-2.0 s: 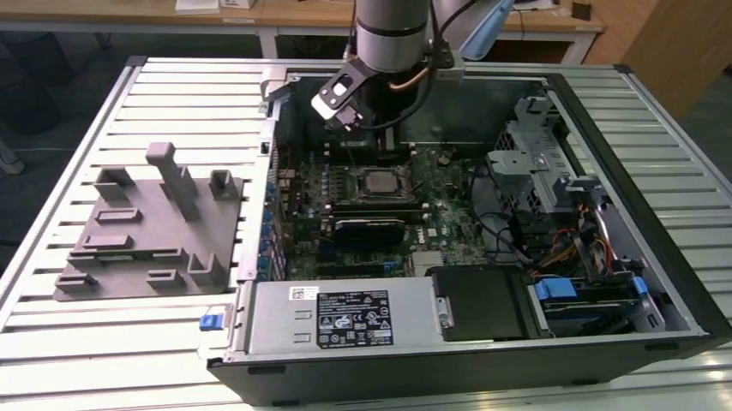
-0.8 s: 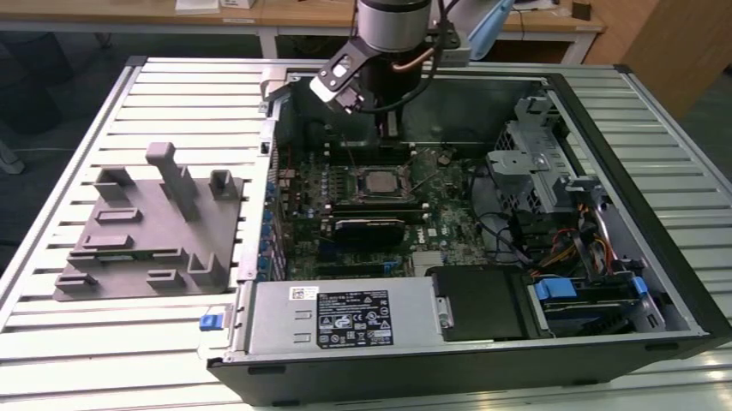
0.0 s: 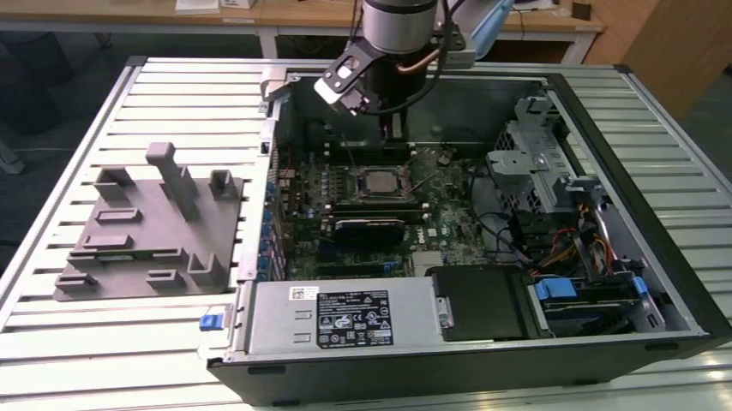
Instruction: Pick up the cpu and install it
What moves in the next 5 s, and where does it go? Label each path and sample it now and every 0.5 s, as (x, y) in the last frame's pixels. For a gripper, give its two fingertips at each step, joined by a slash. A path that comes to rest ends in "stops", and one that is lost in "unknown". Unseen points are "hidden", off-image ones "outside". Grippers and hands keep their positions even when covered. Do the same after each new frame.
gripper: (387, 161)/(387, 161) (396, 161)/(396, 161) (402, 161)/(402, 161) (408, 161)/(408, 161) (412, 161)/(412, 161) (417, 161)/(417, 161) (420, 161)/(420, 161) (425, 161)/(425, 161) (429, 160)/(429, 160) (433, 159)/(433, 159) (436, 158)/(436, 158)

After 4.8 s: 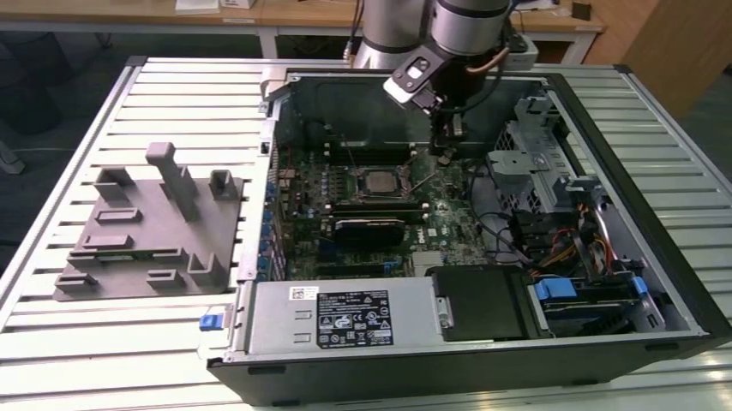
metal CPU socket cover: (423, 180) (423, 180) (423, 180) (423, 180) (423, 180) (423, 180) (423, 180) (421, 178) (419, 176) (415, 174) (407, 170)

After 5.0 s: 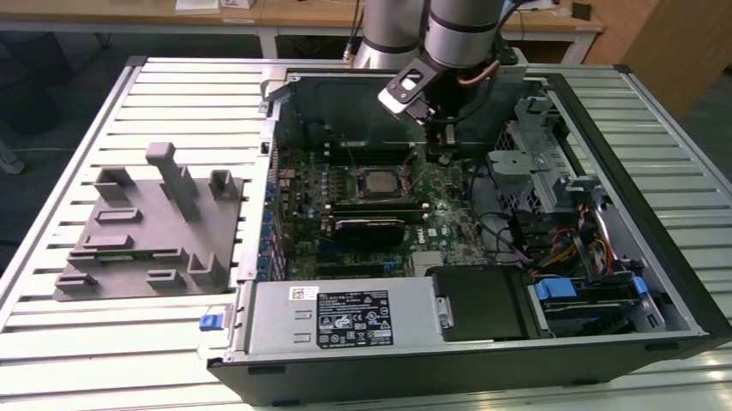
metal CPU socket cover: (407, 170) (406, 169) (405, 169) (405, 169) (405, 169) (405, 169) (403, 170) (396, 173) (388, 176) (382, 179) (382, 179)
gripper: (429, 165)/(429, 165) (428, 165)/(428, 165) (426, 165)/(426, 165) (424, 165)/(424, 165) (423, 165)/(423, 165) (422, 165)/(422, 165) (420, 165)/(420, 165) (416, 166)/(416, 165) (410, 166)/(410, 165) (403, 166)/(403, 166) (393, 168)/(393, 168)

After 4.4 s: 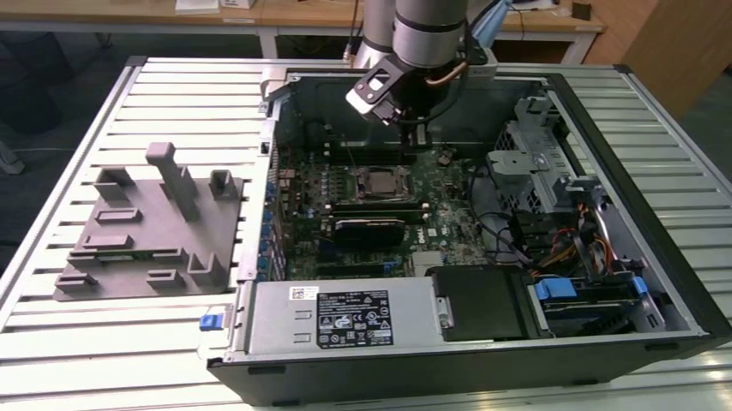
gripper: (405, 166)/(405, 166) (395, 168)/(395, 168) (389, 169)/(389, 169) (383, 170)/(383, 170) (378, 173)/(378, 173) (373, 175)/(373, 175) (369, 178)/(369, 177) (366, 180)/(366, 180) (366, 183)/(366, 183) stops

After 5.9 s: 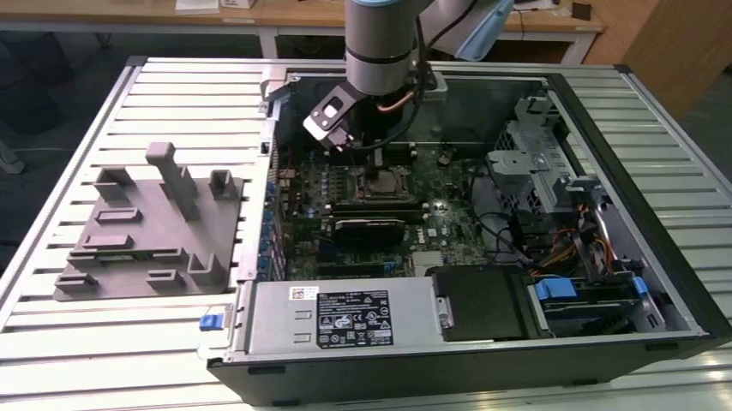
gripper: (370, 182)/(370, 181) (371, 178)/(371, 178) (375, 178)/(375, 178) (380, 178)/(380, 178) (383, 178)/(383, 178) (384, 178)/(384, 178) (386, 178)/(386, 178) (387, 178)/(386, 178) (387, 175)/(387, 174) (388, 169)/(388, 169) (389, 162)/(389, 161)

